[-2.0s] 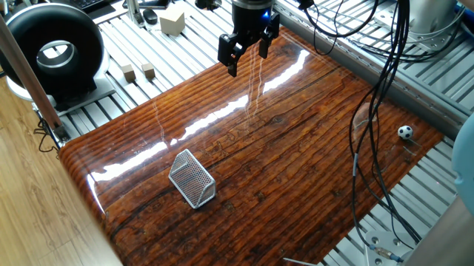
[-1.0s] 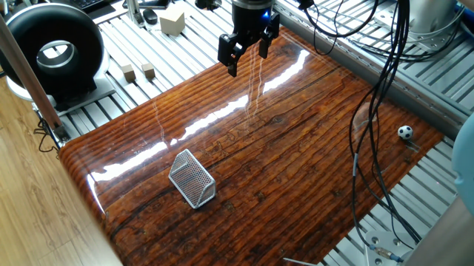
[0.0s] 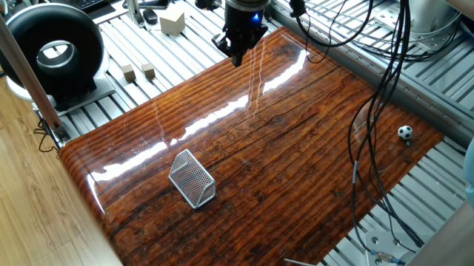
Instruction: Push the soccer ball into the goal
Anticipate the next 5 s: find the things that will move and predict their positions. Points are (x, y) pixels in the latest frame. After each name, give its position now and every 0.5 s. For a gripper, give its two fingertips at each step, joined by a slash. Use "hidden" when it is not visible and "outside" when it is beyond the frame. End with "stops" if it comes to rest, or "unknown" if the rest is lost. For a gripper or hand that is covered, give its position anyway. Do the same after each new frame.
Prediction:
gripper: (235, 64)/(236, 64) (236, 66)/(236, 66) (242, 70)/(242, 70) (252, 76)/(253, 76) (251, 77)/(252, 77) (252, 79)/(253, 79) (258, 76)/(258, 76) (258, 76)/(258, 76) (274, 74)/(274, 73) (305, 76)/(305, 76) (327, 83)/(327, 82)

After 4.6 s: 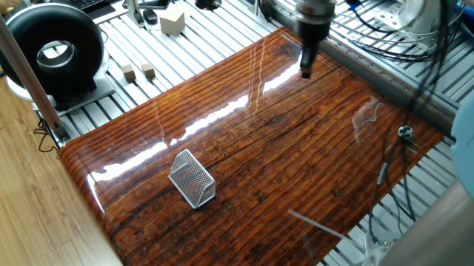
gripper: (305, 76)/(305, 76) (327, 83)/(327, 82) (326, 81)/(326, 80) (318, 83)/(318, 83) (319, 82)/(319, 81) (344, 82)/(344, 81) (387, 98)/(388, 98) (419, 116)/(419, 116) (426, 119)/(426, 119) (415, 122)/(415, 122) (412, 124)/(412, 123)

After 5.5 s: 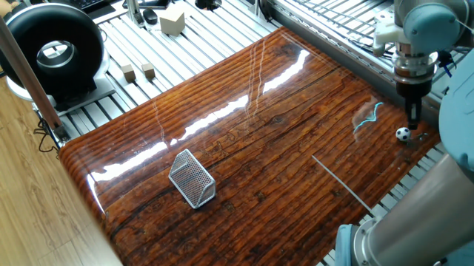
black and white soccer ball: (403, 134) (395, 143) (387, 154) (383, 160) (376, 164) (358, 161) (328, 156) (303, 151) (285, 145) (268, 139) (257, 134)
gripper: (410, 127)/(410, 127) (395, 130)/(395, 130) (402, 135)/(402, 135) (407, 153)/(407, 153) (391, 162)/(391, 162) (367, 161)/(367, 161) (362, 146)/(362, 146) (348, 138)/(348, 138) (310, 134)/(310, 133) (310, 122)/(310, 122) (322, 108)/(322, 107)

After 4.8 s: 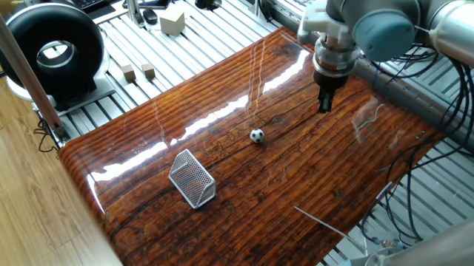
black and white soccer ball: (257, 136) (256, 132) (255, 128) (255, 128) (256, 128) (256, 128) (249, 136) (241, 142) (236, 145) (236, 146) (215, 161)
gripper: (321, 112)/(321, 112) (310, 106)/(310, 106) (269, 109)/(269, 109) (258, 115)/(258, 115) (265, 109)/(265, 109) (262, 118)/(262, 118) (256, 128)/(257, 127) (245, 132)/(245, 132) (249, 128)/(249, 128) (238, 140)/(239, 140) (217, 146)/(217, 146)

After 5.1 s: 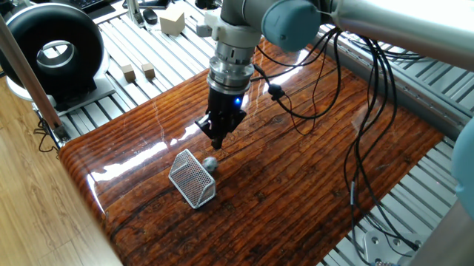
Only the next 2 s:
black and white soccer ball: (210, 164) (193, 174) (189, 175) stops
gripper: (216, 146)/(217, 146) (215, 145)/(216, 145) (238, 127)/(239, 126) (256, 105)/(256, 104) (268, 98)/(268, 98)

